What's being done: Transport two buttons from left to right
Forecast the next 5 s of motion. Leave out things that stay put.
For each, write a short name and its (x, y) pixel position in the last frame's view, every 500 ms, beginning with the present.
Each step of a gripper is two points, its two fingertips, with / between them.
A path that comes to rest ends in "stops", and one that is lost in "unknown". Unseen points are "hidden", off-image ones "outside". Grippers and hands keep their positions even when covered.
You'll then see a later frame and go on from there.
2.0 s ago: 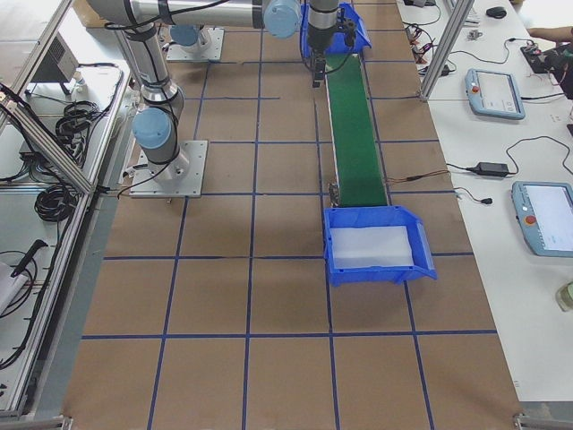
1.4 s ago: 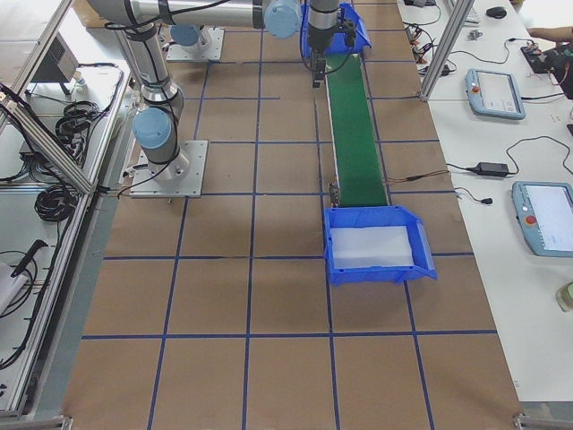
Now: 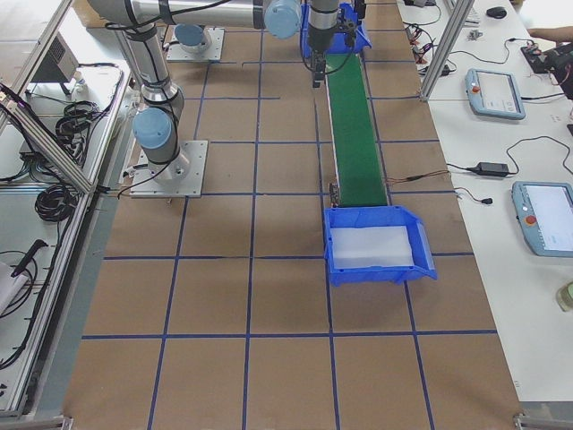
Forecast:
right gripper: (358, 25)/(358, 20) (356, 28)/(356, 22) (354, 30)/(354, 24) (351, 30)/(351, 25) outside outside outside (349, 43)/(349, 39) (352, 48)/(351, 43) (356, 56)/(355, 51) (360, 64)/(359, 58)

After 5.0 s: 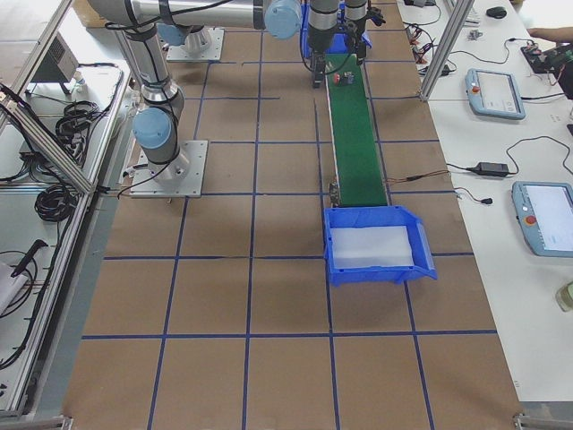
red push button: (344, 78) (344, 80) (345, 83) (345, 85) (345, 87) (345, 89) (346, 91) (346, 94) (349, 98) (351, 101) (355, 116)
left gripper: (316, 88)/(317, 82) (323, 88)/(323, 82) (329, 88)/(329, 82) (339, 89)/(339, 82) (354, 89)/(353, 82) (359, 91)/(358, 85) (358, 95)/(358, 88) (355, 99)/(355, 92) (356, 101)/(356, 95) (357, 104)/(357, 99) (361, 119)/(361, 114)
right gripper: (360, 64)/(359, 58) outside outside outside outside outside outside (336, 20)/(336, 15) outside outside outside

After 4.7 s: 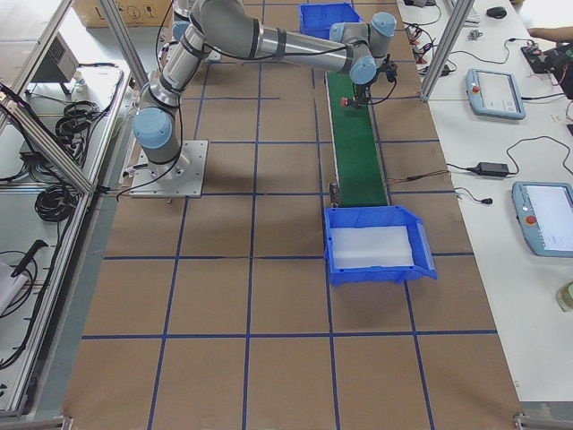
red push button: (352, 102) (358, 126) (364, 150) (369, 176) (366, 216) (364, 241) (364, 244) stops
yellow push button: hidden hidden hidden (346, 57) (345, 63) (345, 67) (345, 69) (346, 71) (346, 74) (346, 76) hidden
left gripper: (357, 105)/(357, 100) (364, 129)/(364, 124) (371, 154)/(370, 148) (377, 180)/(376, 174) (375, 221)/(374, 214) (373, 245)/(372, 239) (372, 249)/(371, 242) (372, 251)/(371, 243) (372, 252)/(371, 243) (372, 252)/(371, 243) (377, 226)/(376, 216)
right gripper: outside outside outside (349, 57)/(348, 52) (351, 47)/(350, 42) (353, 42)/(352, 36) outside outside outside outside outside

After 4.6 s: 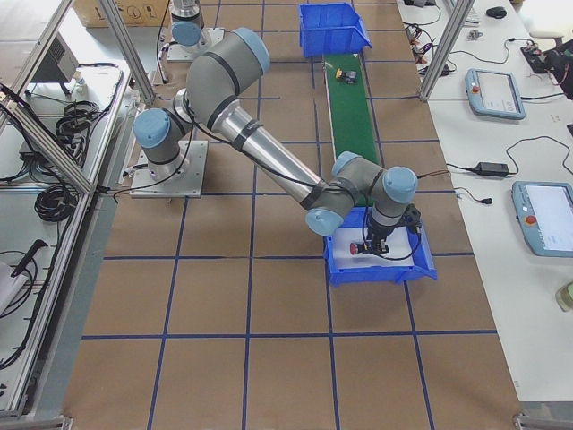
yellow push button: (346, 76) hidden hidden hidden hidden (348, 87) (348, 88) (348, 91) (349, 93) (349, 95) (350, 98)
left gripper: (372, 253)/(371, 243) (378, 222)/(377, 212) (384, 191)/(383, 181) (388, 160)/(386, 150) (377, 128)/(377, 119) (367, 107)/(368, 99) (358, 101)/(359, 93) (352, 99)/(353, 92) stops

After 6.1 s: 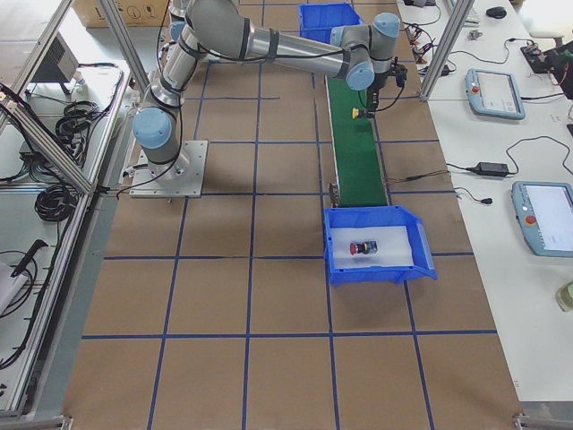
yellow push button: (363, 113) (371, 147) (377, 175) (383, 199) (389, 223) (395, 235) (399, 240) (394, 240) (389, 240) stops
left gripper: (370, 116)/(369, 111) (379, 150)/(377, 144) (386, 178)/(384, 172) (392, 202)/(389, 196) (398, 226)/(395, 220) (404, 238)/(401, 232) (407, 244)/(403, 236) (402, 244)/(399, 236) (397, 244)/(395, 236) (399, 246)/(394, 236) (404, 241)/(396, 229)

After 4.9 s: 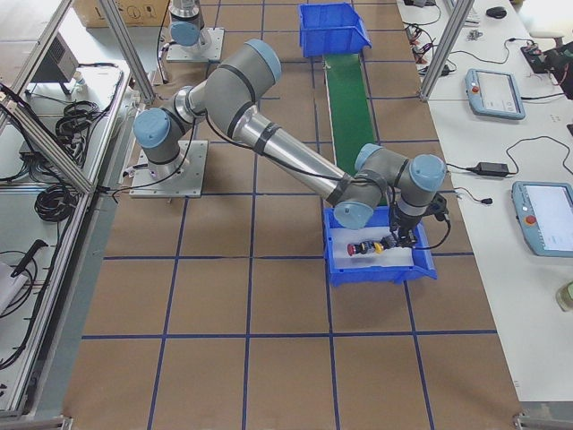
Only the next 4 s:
left gripper: (400, 247)/(393, 236) (412, 226)/(403, 214) (410, 173)/(404, 162) (398, 128)/(394, 119) (374, 107)/(372, 98) (344, 99)/(344, 90) (323, 92)/(323, 84) (322, 90)/(322, 82) (321, 87)/(321, 80)

